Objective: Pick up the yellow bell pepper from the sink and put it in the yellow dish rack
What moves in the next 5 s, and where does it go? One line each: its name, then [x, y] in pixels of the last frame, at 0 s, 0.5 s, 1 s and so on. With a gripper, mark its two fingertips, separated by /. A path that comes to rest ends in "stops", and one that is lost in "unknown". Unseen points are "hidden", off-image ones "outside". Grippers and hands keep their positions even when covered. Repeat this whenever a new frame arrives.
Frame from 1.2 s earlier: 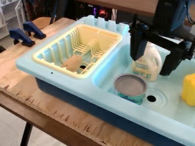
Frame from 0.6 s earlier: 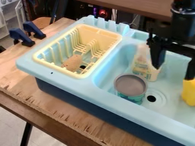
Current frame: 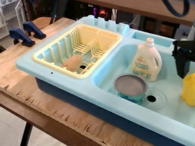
yellow bell pepper: [193, 90] [194, 90] [194, 90] [194, 91] [194, 91] [191, 81] [160, 48] [126, 24] [104, 22] [97, 36] [100, 43]
black robot gripper: [182, 78]/[194, 88] [188, 75]/[194, 86] [186, 73]/[194, 84] [193, 79]/[194, 83] [194, 81]/[194, 83] [193, 68]/[194, 69] [160, 33]/[165, 34] [124, 10]/[129, 11] [100, 10]/[106, 10] [95, 26]/[100, 26] [97, 32]/[103, 32]

